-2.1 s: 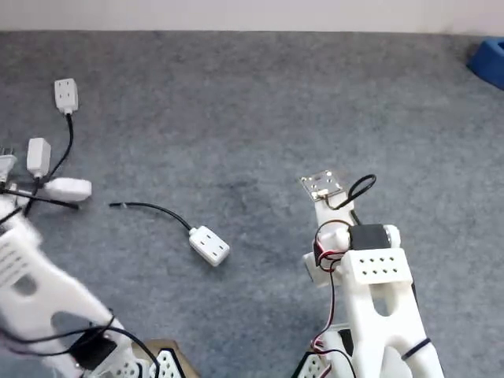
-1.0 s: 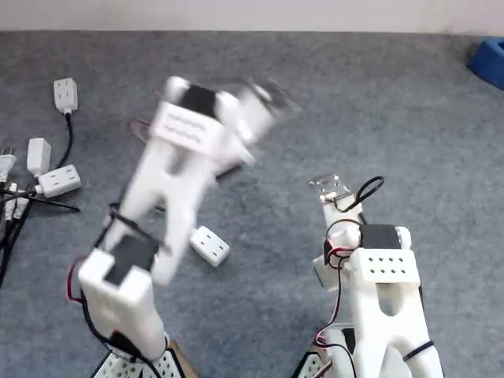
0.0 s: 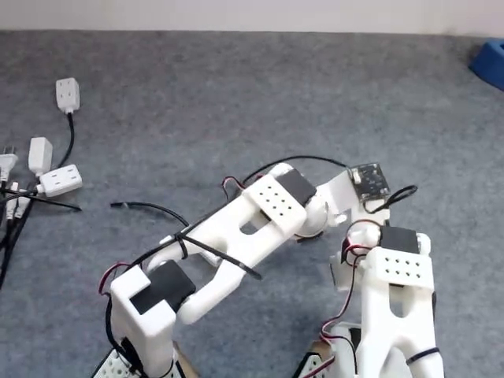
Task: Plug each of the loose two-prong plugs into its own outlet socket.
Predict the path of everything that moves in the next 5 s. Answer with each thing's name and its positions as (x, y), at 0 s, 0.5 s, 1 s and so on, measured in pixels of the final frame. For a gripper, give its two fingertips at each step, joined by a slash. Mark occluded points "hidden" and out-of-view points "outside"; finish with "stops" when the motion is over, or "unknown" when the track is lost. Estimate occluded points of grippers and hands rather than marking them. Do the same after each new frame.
white two-prong plug with black cord: (323, 232) (309, 241) (306, 244) (306, 244) (306, 244) (304, 240) (301, 242) (310, 251) (307, 232) (291, 215) (261, 210)
left gripper: (324, 214)/(335, 236) (224, 171)/(249, 184) (156, 155)/(189, 161) (110, 150)/(146, 150) (100, 151)/(135, 150) (98, 151)/(132, 150) (91, 155)/(126, 153) (95, 170)/(129, 169) (103, 171)/(134, 182) (113, 170)/(145, 188) (124, 172)/(165, 185)
right gripper: (344, 255)/(365, 255) (335, 239)/(362, 239) (317, 224)/(343, 237) (300, 212)/(323, 241) (303, 215)/(322, 243) (306, 221)/(320, 240) (305, 225)/(318, 240) (304, 237)/(319, 240) (289, 227)/(302, 219) (268, 217)/(278, 205) (242, 220)/(252, 207)

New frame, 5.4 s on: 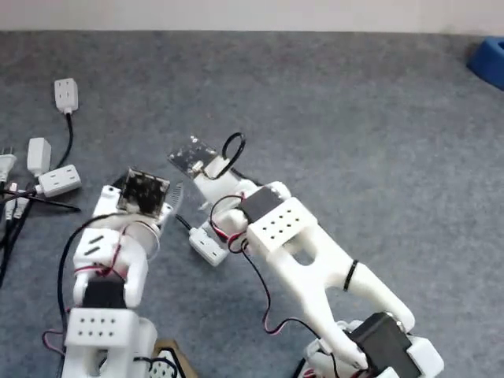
white two-prong plug with black cord: (236, 206) (230, 213) (224, 219) (224, 221) (223, 223) (233, 222) (248, 216) (226, 213) (218, 220) (212, 217) (213, 218)
left gripper: (132, 173)/(181, 183) (138, 185)/(187, 195) (144, 194)/(192, 205) (145, 195)/(193, 207) (146, 197)/(194, 208) (144, 197)/(192, 207) (137, 194)/(187, 200) (135, 189)/(184, 195) (142, 198)/(190, 209) stops
right gripper: (221, 221)/(231, 209) (214, 227)/(223, 215) (208, 232)/(217, 220) (207, 232)/(216, 220) (206, 233)/(216, 221) (215, 231)/(225, 219) (230, 227)/(240, 215) (209, 225)/(218, 213) (198, 224)/(208, 213) (193, 220)/(204, 208) (194, 222)/(205, 210)

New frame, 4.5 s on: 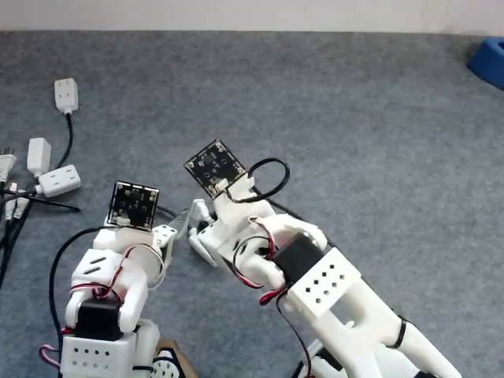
white two-prong plug with black cord: (212, 217) (213, 218) (214, 220) (223, 217) (230, 211) (226, 212) (229, 218) (228, 222) (224, 224) (220, 227) (211, 228)
left gripper: (142, 198)/(190, 209) (145, 199)/(193, 210) (148, 200)/(195, 210) (142, 199)/(190, 208) (121, 194)/(170, 198) (95, 197)/(144, 195) (68, 214)/(114, 206) (55, 229)/(99, 218) (50, 243)/(93, 229) (46, 257)/(87, 240) (55, 256)/(97, 243)
right gripper: (193, 220)/(204, 208) (194, 222)/(205, 210) (196, 223)/(207, 212) (205, 224)/(215, 213) (212, 223)/(221, 211) (209, 226)/(214, 213) (217, 238)/(215, 224) (222, 243)/(215, 231) (224, 243)/(213, 234) (227, 243)/(212, 238) (219, 246)/(204, 242)

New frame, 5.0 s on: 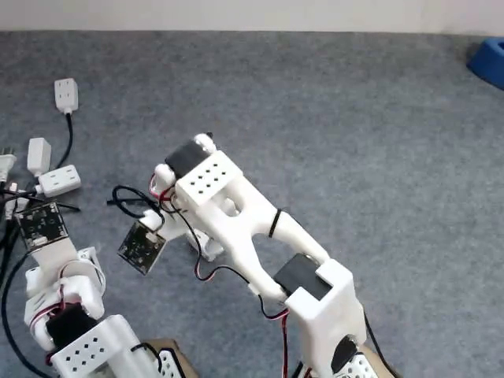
white outlet socket with curved black cord: (196, 235) (196, 235) (196, 236) (194, 237) (193, 240) (192, 244) (191, 247) (191, 247) (190, 249) (189, 251) (188, 253)
white two-prong plug with black cord: (211, 228) (210, 228) (216, 221) (214, 222) (209, 229) (206, 238) (204, 242) (204, 242) (199, 247) (195, 250) (192, 254)
left gripper: (55, 256)/(97, 243) (57, 254)/(99, 241) (59, 254)/(103, 241) (59, 254)/(103, 241) (59, 254)/(103, 241) (59, 254)/(103, 241) (56, 251)/(99, 239) (48, 246)/(91, 233) (39, 238)/(82, 224) (28, 229)/(72, 213) (18, 230)/(61, 212)
right gripper: (219, 246)/(204, 242) (218, 245)/(203, 241) (223, 237)/(208, 233) (221, 239)/(206, 235) (217, 246)/(202, 242) (214, 254)/(199, 250) (212, 258)/(197, 254) (211, 259)/(196, 254) (206, 263)/(191, 259) (201, 266)/(186, 261) (197, 269)/(182, 264)

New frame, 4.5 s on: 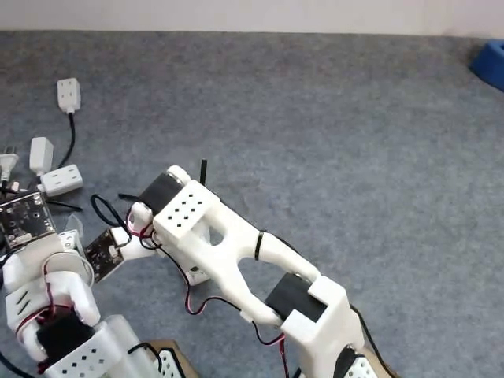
white two-prong plug with black cord: (195, 250) (192, 254) (188, 257) (187, 259) (188, 263) (183, 261) (184, 259) (190, 252) (197, 249) (202, 244) (206, 233)
left gripper: (28, 229)/(72, 213) (18, 230)/(61, 212) (8, 230)/(50, 211) (7, 231)/(50, 211) (10, 235)/(54, 217) (3, 239)/(45, 219) (2, 239)/(43, 220) (4, 239)/(47, 220) (6, 239)/(50, 220) (26, 224)/(69, 211) (59, 201)/(102, 195)
right gripper: (201, 266)/(186, 261) (197, 269)/(182, 264) (193, 272)/(178, 267) (192, 274)/(177, 269) (193, 278)/(178, 272) (189, 276)/(174, 271) (189, 276)/(174, 270) (192, 275)/(175, 266) (195, 275)/(175, 263) (199, 265)/(183, 252) (204, 247)/(197, 233)

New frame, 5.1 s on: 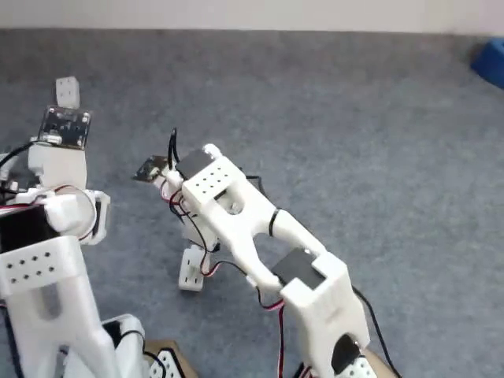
white outlet socket with curved black cord: (192, 258) (191, 258) (189, 259) (187, 259) (183, 260) (176, 261) stops
white two-prong plug with black cord: (205, 235) (199, 238) (193, 243) (187, 249) (182, 251) (176, 254) stops
left gripper: (55, 202)/(99, 196) (36, 208)/(82, 200) (25, 211)/(72, 202) (25, 211)/(72, 202) (24, 211)/(71, 203) (22, 212)/(70, 203) (18, 211)/(61, 201) (0, 209)/(28, 194) outside outside outside
right gripper: (202, 249)/(195, 235) (196, 254)/(189, 240) (189, 261)/(182, 246) (183, 267)/(176, 252) (181, 254)/(177, 238) (192, 225)/(198, 206) (243, 233)/(259, 213) (226, 276)/(240, 251) (187, 280)/(191, 252) (171, 282)/(165, 253) (171, 282)/(161, 256)

